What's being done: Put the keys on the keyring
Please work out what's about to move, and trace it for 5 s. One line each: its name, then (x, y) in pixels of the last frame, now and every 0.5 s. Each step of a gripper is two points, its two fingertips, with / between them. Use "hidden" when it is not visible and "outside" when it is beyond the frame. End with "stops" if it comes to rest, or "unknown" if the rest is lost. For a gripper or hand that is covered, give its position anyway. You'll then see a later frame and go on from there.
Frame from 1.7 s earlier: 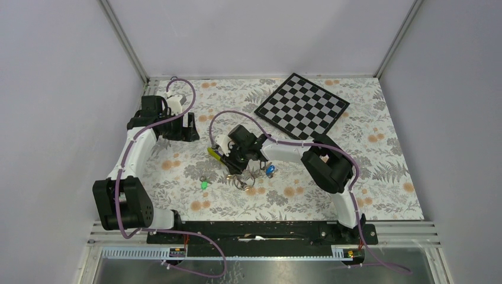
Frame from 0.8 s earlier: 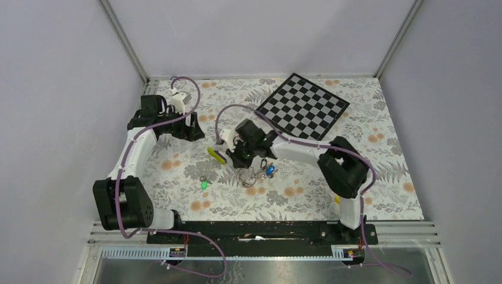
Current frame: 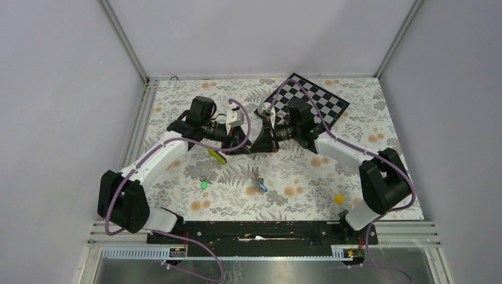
metal keyring with keys: (257, 173) (260, 168) (257, 158) (251, 161) (255, 164) (254, 163) stops

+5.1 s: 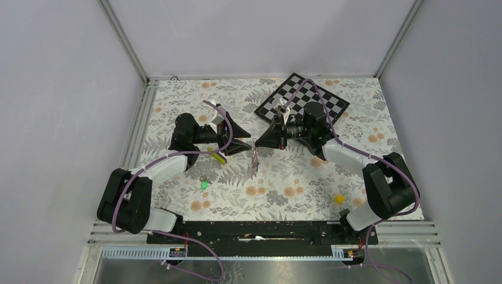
metal keyring with keys: (255, 159) (255, 159) (257, 160) (258, 162) (256, 159) (257, 159) (257, 159) (256, 159) (256, 159) (252, 156) (237, 131)
robot's left gripper: (252, 136)/(252, 147) (254, 137)/(253, 145) (252, 138)/(252, 146) (250, 138)/(251, 148) (257, 140)/(258, 147) (257, 141)/(258, 143) (256, 140)/(256, 142) (256, 142)/(256, 142) (256, 142)/(256, 142) (250, 140)/(250, 140) (234, 111)/(234, 112)
robot's right gripper: (255, 143)/(255, 143) (255, 144)/(255, 144) (256, 145)/(256, 145) (257, 146)/(257, 146) (256, 144)/(256, 144) (256, 144)/(256, 144) (256, 144)/(256, 144) (256, 144)/(256, 144) (256, 144)/(256, 144) (258, 147)/(259, 138) (245, 159)/(246, 149)

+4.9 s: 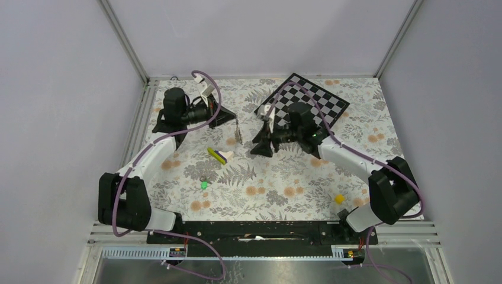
metal keyring with keys: (238, 132) (234, 126) (231, 121) (231, 122) (231, 123) (231, 123) (231, 122) (236, 126) (240, 137) (258, 152) (269, 159)
green-tagged key: (204, 184) (204, 184) (204, 184) (204, 184) (204, 184) (214, 181) (231, 174) hidden (266, 154) (272, 147) (277, 147)
robot's left gripper: (236, 115)/(236, 115) (232, 104)/(232, 104) (228, 103)/(228, 103) (228, 103)/(228, 103) (229, 105)/(229, 105) (228, 106)/(229, 106) (230, 106)/(230, 106) (235, 110)/(235, 110) (240, 120)/(240, 120) (259, 135)/(259, 135) (269, 141)/(269, 141)
robot's right gripper: (250, 152)/(252, 142) (220, 174)/(221, 165) (204, 179)/(207, 170) (203, 180)/(205, 175) (204, 178)/(204, 178) (211, 178)/(211, 178) (231, 167)/(231, 167) (258, 170)/(258, 170) (266, 153)/(266, 153) (271, 144)/(271, 144) (277, 143)/(277, 143)

